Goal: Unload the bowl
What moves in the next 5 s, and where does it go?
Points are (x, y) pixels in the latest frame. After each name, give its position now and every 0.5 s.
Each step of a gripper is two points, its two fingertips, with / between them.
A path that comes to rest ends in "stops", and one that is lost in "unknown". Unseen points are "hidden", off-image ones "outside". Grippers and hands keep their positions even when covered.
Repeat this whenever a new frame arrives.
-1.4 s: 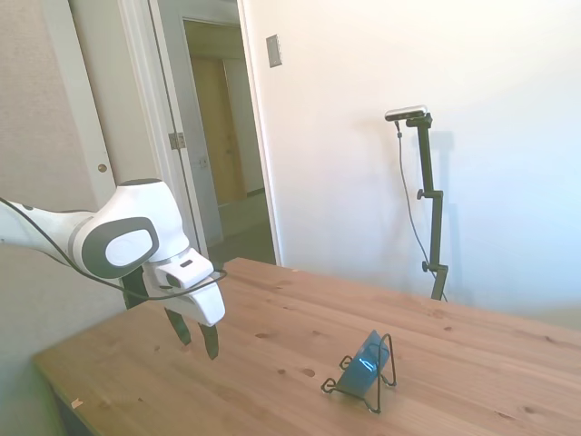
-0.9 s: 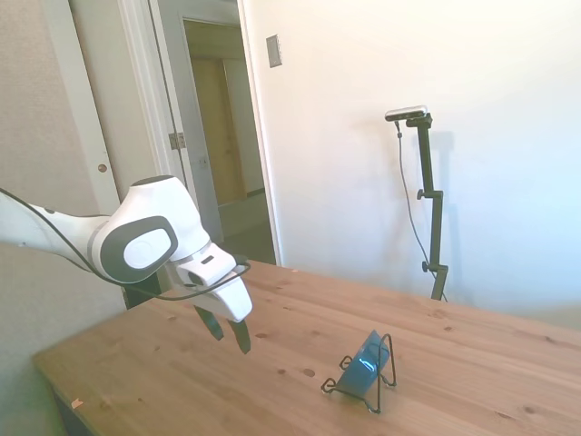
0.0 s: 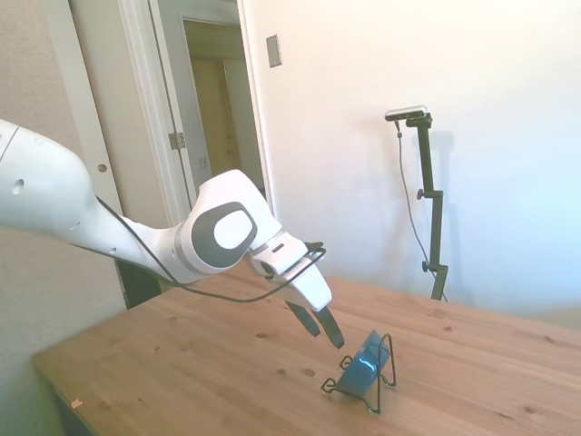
blue bowl: (364, 366) (364, 366) (364, 366) (364, 366) (364, 366) (364, 366) (364, 366) (364, 365) (350, 334) (294, 307) (273, 305)
gripper: (339, 343)/(317, 332) (357, 355)/(337, 344) (371, 363)/(351, 352) (375, 369)/(355, 359) (378, 369)/(359, 360) (373, 368)/(362, 362) (368, 365)/(366, 364) (367, 363)/(367, 363) (359, 334)/(359, 334) (304, 309)/(304, 309) (276, 303)/(276, 303)

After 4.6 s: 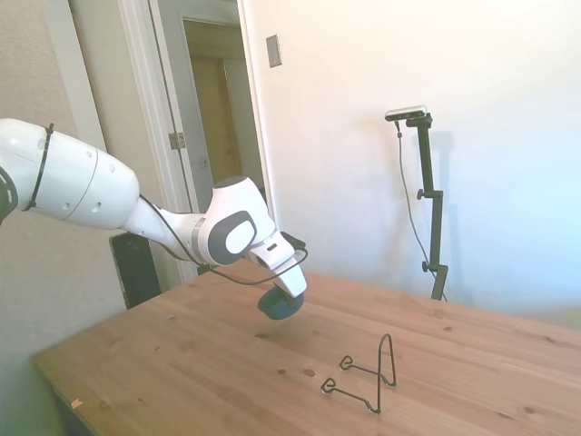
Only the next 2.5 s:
blue bowl: (281, 302) (271, 306) (261, 310) (261, 313) stops
gripper: (295, 305)/(295, 305) (274, 305)/(274, 305) (276, 316)/(276, 316) (276, 320)/(276, 320) (280, 322)/(275, 316) (278, 307)/(264, 296)

